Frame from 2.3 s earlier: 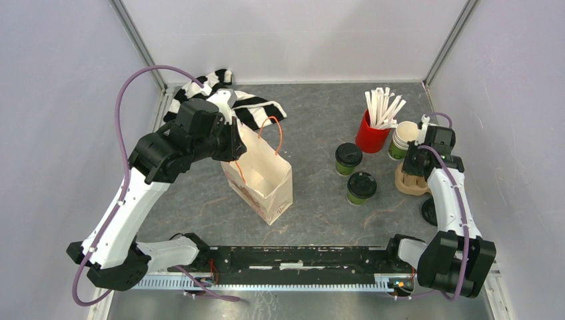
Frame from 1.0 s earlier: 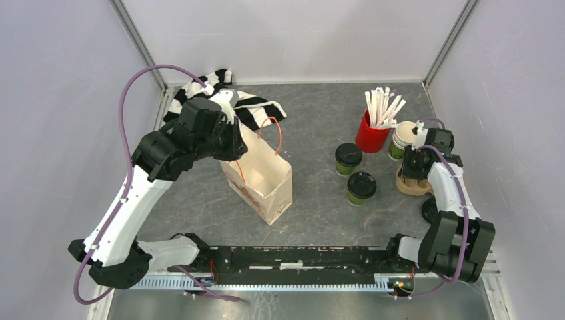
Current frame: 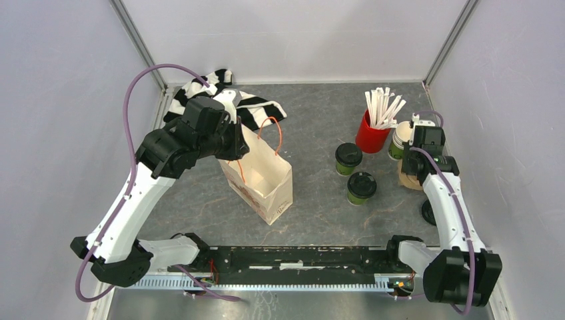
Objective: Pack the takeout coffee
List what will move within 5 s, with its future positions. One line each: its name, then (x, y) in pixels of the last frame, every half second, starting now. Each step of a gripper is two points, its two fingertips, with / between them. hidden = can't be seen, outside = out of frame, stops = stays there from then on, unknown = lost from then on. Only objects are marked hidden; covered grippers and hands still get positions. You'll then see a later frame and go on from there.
brown cardboard cup carrier: (426, 178) (422, 174) (418, 170) (416, 166) (419, 167) (418, 169) (420, 173) (422, 174) (424, 171) (419, 167) (426, 174)

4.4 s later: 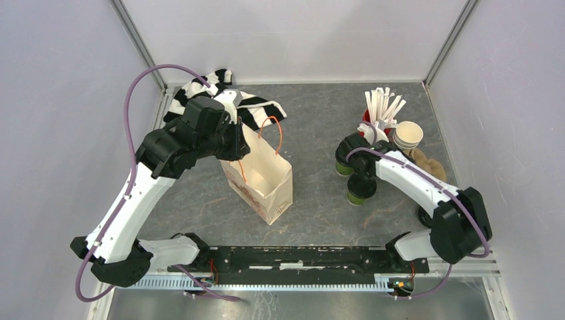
paper bag with orange handles: (257, 176) (257, 176) (253, 179) (247, 187) (248, 182) (253, 181) stops
brown cardboard cup carrier: (418, 166) (426, 173) (423, 178) stops
robot's left gripper: (247, 149)/(249, 149) (247, 149)/(249, 149) (234, 163)/(236, 163) (228, 195)/(229, 195) (242, 179)/(242, 179) (246, 173)/(246, 173) (247, 173)/(248, 173) stops
robot's right gripper: (415, 161)/(415, 161) (406, 168)/(407, 168) (381, 166)/(401, 159) (360, 165)/(385, 161) (387, 170)/(410, 171) (395, 176)/(414, 172) (389, 180)/(402, 173) (395, 187)/(404, 180) (400, 182)/(406, 178) (395, 185)/(402, 179) (410, 178)/(426, 175)

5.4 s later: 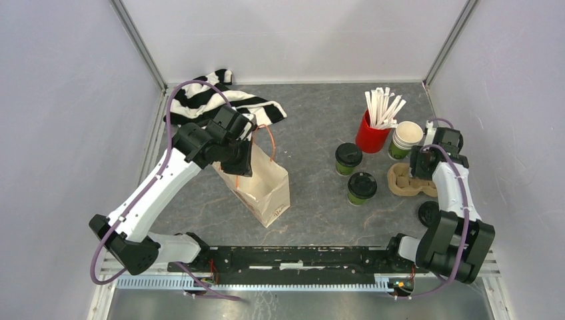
robot's right gripper: (412, 175)/(429, 177) (418, 172)/(432, 176) (418, 171)/(431, 176) (419, 173)/(428, 176) (422, 165)/(431, 167) (425, 168)/(434, 170) (427, 171)/(427, 171) (389, 174)/(400, 176) (388, 175)/(392, 176) (393, 170)/(393, 170) (407, 164)/(407, 164)

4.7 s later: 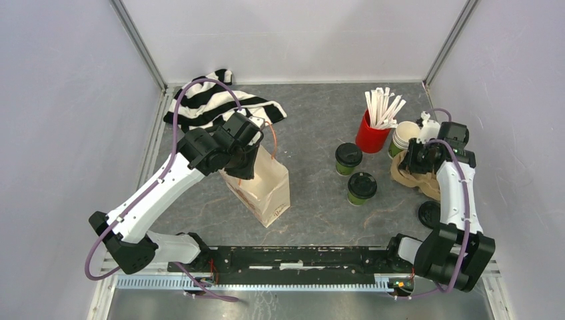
robot's left gripper: (251, 175)/(252, 175) (252, 173)/(253, 173) (253, 173)/(254, 173) (256, 172)/(256, 173) (256, 172)/(257, 172) (250, 169)/(261, 171) (258, 141)/(282, 146) (286, 143)/(305, 143) (353, 156)/(362, 156) (368, 171)/(378, 170) (386, 168)/(393, 167)

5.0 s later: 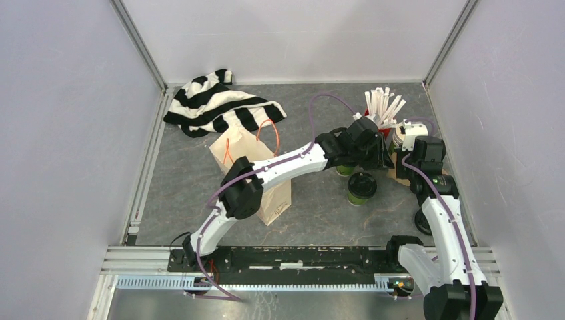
robot's left gripper: (386, 168)/(393, 167) (386, 172)/(395, 171) (389, 167)/(398, 165) (385, 171)/(394, 170) (385, 174)/(397, 172) (385, 175)/(401, 174) (386, 165)/(406, 165) (383, 146)/(402, 145) (337, 116)/(349, 121) (316, 112)/(333, 117) (313, 110)/(331, 115)
robot's right gripper: (400, 164)/(400, 164) (400, 163)/(400, 163) (401, 162)/(401, 162) (410, 161)/(410, 161) (421, 153)/(421, 153) (405, 165)/(417, 164) (410, 156)/(436, 157) (392, 172)/(410, 174) (387, 170)/(401, 171) (390, 170)/(396, 170) (392, 171)/(392, 171)

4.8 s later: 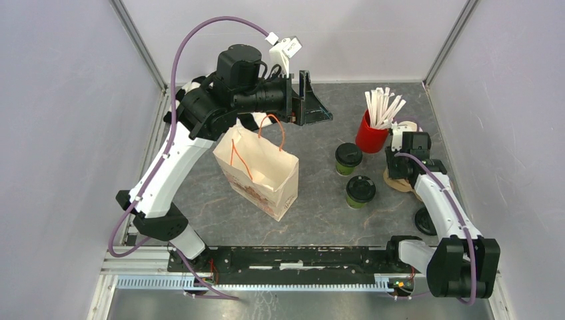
brown cardboard cup carrier: (413, 180) (429, 162) (435, 177) (431, 176) (430, 174) (432, 169) (427, 173) (421, 177) (415, 181) (406, 184) (407, 185)
robot's left gripper: (315, 111)/(332, 116) (309, 106)/(326, 110) (307, 107)/(325, 111) (307, 106)/(324, 110) (305, 105)/(323, 108) (305, 105)/(322, 108) (304, 105)/(321, 108) (303, 104)/(320, 106) (304, 105)/(321, 108) (302, 111)/(318, 114) (293, 126)/(314, 139)
robot's right gripper: (389, 171)/(394, 171) (400, 151)/(400, 151) (399, 164)/(399, 164) (391, 167)/(391, 167) (396, 172)/(396, 172) (400, 164)/(400, 164) (394, 166)/(394, 166) (397, 162)/(397, 162) (384, 177)/(395, 170) (426, 169)/(446, 172) (434, 185)/(447, 188)

